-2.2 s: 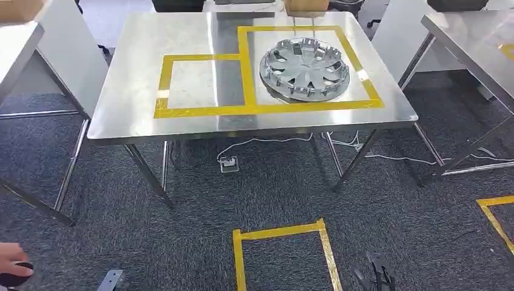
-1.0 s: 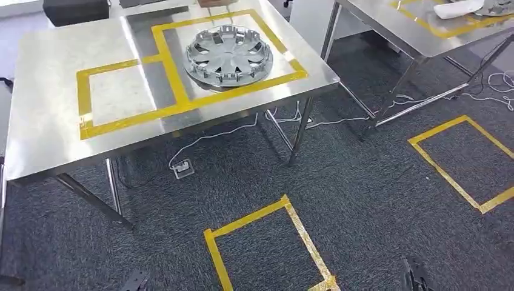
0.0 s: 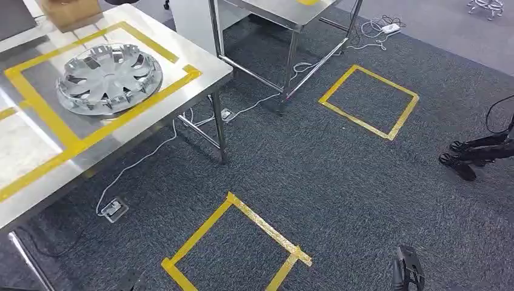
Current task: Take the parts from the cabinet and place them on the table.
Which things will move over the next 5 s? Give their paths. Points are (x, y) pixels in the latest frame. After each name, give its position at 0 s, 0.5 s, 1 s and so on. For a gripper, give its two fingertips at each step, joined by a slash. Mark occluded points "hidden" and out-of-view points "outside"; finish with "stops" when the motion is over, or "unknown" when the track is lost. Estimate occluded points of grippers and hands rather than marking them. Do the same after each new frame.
left gripper: (133, 272)/(140, 282) (124, 270)/(132, 281) (131, 268)/(138, 278) (127, 269)/(134, 280) (133, 265)/(140, 276) (134, 264)/(143, 276) stops
right gripper: (406, 246)/(397, 260) (394, 243)/(385, 258) (398, 252)/(389, 266) (387, 240)/(379, 253) (392, 242)/(383, 256) (390, 242)/(381, 256) (383, 239)/(374, 253) (381, 238)/(373, 252) (379, 238)/(372, 251) (380, 239)/(372, 251) (376, 236)/(369, 249)

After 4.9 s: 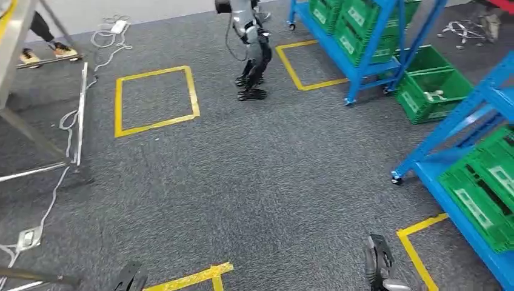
left gripper: (135, 262)/(145, 275) (138, 259)/(147, 273) (140, 257)/(150, 272) (137, 260)/(146, 274) (140, 259)/(149, 274) (144, 255)/(154, 270) (147, 251)/(158, 265) (147, 253)/(156, 267) (148, 249)/(158, 261) (146, 250)/(156, 262) (144, 252)/(154, 265)
right gripper: (375, 236)/(368, 248) (379, 240)/(372, 254) (381, 241)/(374, 256) (375, 238)/(368, 252) (383, 244)/(375, 257) (388, 241)/(380, 254) (393, 238)/(385, 251) (396, 226)/(387, 239) (388, 224)/(380, 236) (381, 219)/(373, 232) (376, 217)/(369, 231)

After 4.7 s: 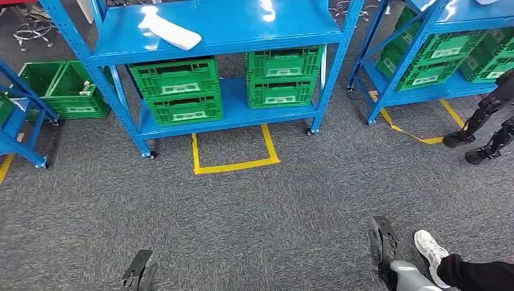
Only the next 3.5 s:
right gripper: (379, 217)/(371, 230) (374, 217)/(367, 232) (372, 220)/(364, 233) (371, 221)/(363, 234) (374, 221)/(363, 235) (373, 222)/(352, 242) (373, 222)/(345, 251) (374, 223)/(344, 260)

